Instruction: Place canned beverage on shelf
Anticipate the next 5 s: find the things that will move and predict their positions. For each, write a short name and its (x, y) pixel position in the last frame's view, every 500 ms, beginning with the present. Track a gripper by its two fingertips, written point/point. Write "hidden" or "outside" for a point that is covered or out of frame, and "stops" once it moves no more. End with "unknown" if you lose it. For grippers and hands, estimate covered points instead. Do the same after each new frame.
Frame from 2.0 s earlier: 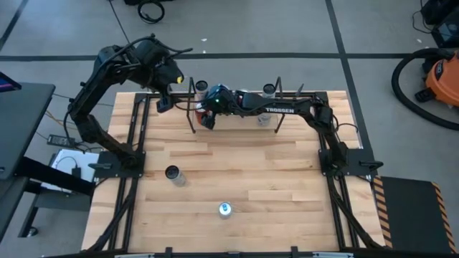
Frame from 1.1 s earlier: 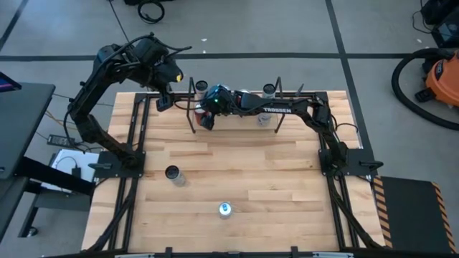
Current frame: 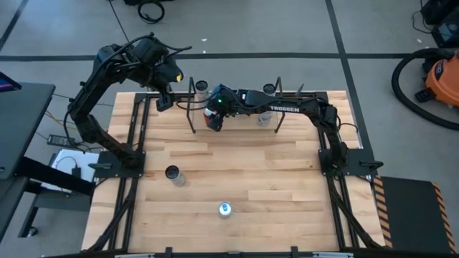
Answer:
red soda can: (210, 118) (218, 116) (220, 116) (221, 116) (221, 114) (222, 114) (222, 115) (222, 115) (222, 115) (223, 116) (231, 118)
robot's right gripper: (208, 116)/(213, 106) (219, 115)/(224, 104) (225, 116)/(230, 107) (222, 115)/(227, 105) (216, 113)/(222, 100) (214, 109)/(222, 97) (215, 110)/(225, 99) (215, 113)/(225, 102) (215, 114)/(225, 103) (217, 114)/(225, 105) (225, 117)/(233, 106)

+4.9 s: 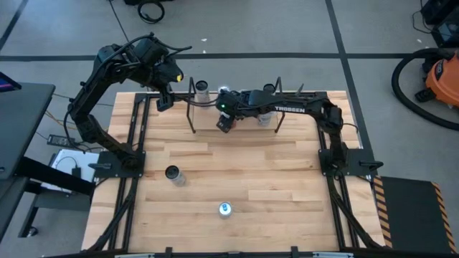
red soda can: (229, 118) (237, 119) (242, 118) stops
robot's right gripper: (223, 118)/(231, 108) (229, 120)/(237, 109) (232, 119)/(240, 108) (238, 117)/(247, 106) (240, 122)/(249, 111) (239, 118)/(248, 109) (239, 119)/(248, 109) (239, 118)/(247, 107) stops

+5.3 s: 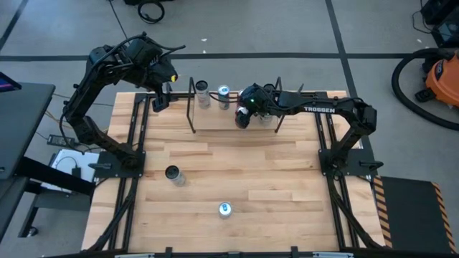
blue and silver can: (225, 210) (225, 210) (225, 210) (225, 210) (225, 210) (225, 210) (225, 210) (225, 210) (225, 210) (224, 209) (218, 198)
robot's left gripper: (175, 81)/(178, 100) (175, 81)/(179, 99) (175, 83)/(179, 100) (174, 84)/(180, 100) (174, 84)/(180, 100) (174, 84)/(180, 100) (174, 84)/(180, 100) (174, 84)/(180, 100) (174, 85)/(180, 101) (177, 104)/(181, 118) (173, 120)/(175, 133)
robot's right gripper: (235, 113)/(244, 102) (229, 111)/(237, 98) (223, 140)/(224, 125) (223, 158)/(220, 142) (227, 174)/(219, 155) (235, 199)/(223, 178) (236, 217)/(222, 199) (233, 218)/(218, 202) (231, 221)/(217, 206) (229, 219)/(217, 206) (216, 206)/(209, 193)

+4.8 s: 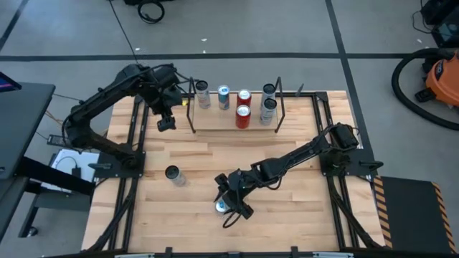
blue and silver can: (222, 207) (215, 180) (216, 142) (218, 120) (222, 115) stops
robot's left gripper: (172, 115)/(175, 128) (174, 120)/(176, 134) (181, 126)/(179, 140) (192, 124)/(186, 140) (193, 124)/(187, 139) (193, 123)/(187, 139) (193, 124)/(187, 139) (193, 124)/(187, 139) (193, 124)/(187, 139) (193, 133)/(186, 148) (192, 145)/(185, 161)
robot's right gripper: (223, 214)/(215, 203) (209, 189)/(205, 176) (207, 147)/(208, 134) (213, 119)/(217, 106) (218, 114)/(222, 103) (218, 117)/(222, 106) (219, 115)/(223, 105) (219, 115)/(223, 104) (217, 115)/(222, 103) (215, 111)/(220, 97) (219, 112)/(222, 96)

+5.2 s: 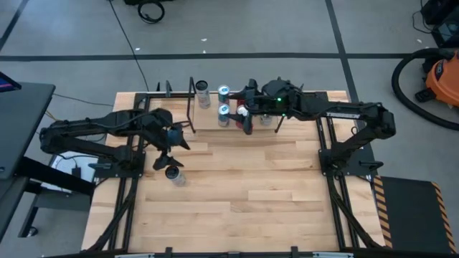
silver can with black top: (175, 176) (175, 176) (175, 176) (175, 176) (175, 176) (175, 176) (179, 173) (194, 149) (202, 112) (205, 106) (205, 105)
robot's left gripper: (190, 149)/(184, 165) (182, 159)/(178, 175) (175, 161)/(174, 177) (174, 163)/(175, 180) (176, 165)/(178, 182) (174, 166)/(175, 181) (176, 168)/(176, 180) (191, 143)/(191, 156) (192, 103)/(193, 116) (200, 96)/(201, 109) (200, 103)/(201, 114)
robot's right gripper: (224, 114)/(227, 98) (232, 126)/(233, 109) (235, 131)/(235, 114) (235, 133)/(236, 115) (235, 133)/(235, 116) (235, 133)/(236, 116) (236, 134)/(236, 117) (237, 135)/(237, 118) (237, 135)/(237, 118) stops

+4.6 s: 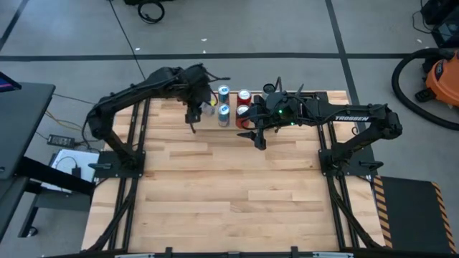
robot's left gripper: (200, 98)/(201, 111) (200, 102)/(200, 113) (200, 103)/(201, 114) (200, 103)/(201, 114) (199, 102)/(200, 114) (199, 98)/(200, 111) (198, 95)/(199, 109) (194, 93)/(197, 107) (176, 99)/(179, 116) (172, 115)/(172, 132) (183, 134)/(182, 151)
robot's right gripper: (237, 135)/(237, 119) (239, 137)/(239, 121) (239, 137)/(239, 121) (239, 137)/(239, 121) (239, 138)/(239, 122) (239, 138)/(239, 122) (238, 137)/(238, 121) (241, 131)/(243, 115) (271, 127)/(270, 109) (275, 145)/(273, 128) (272, 162)/(269, 146)

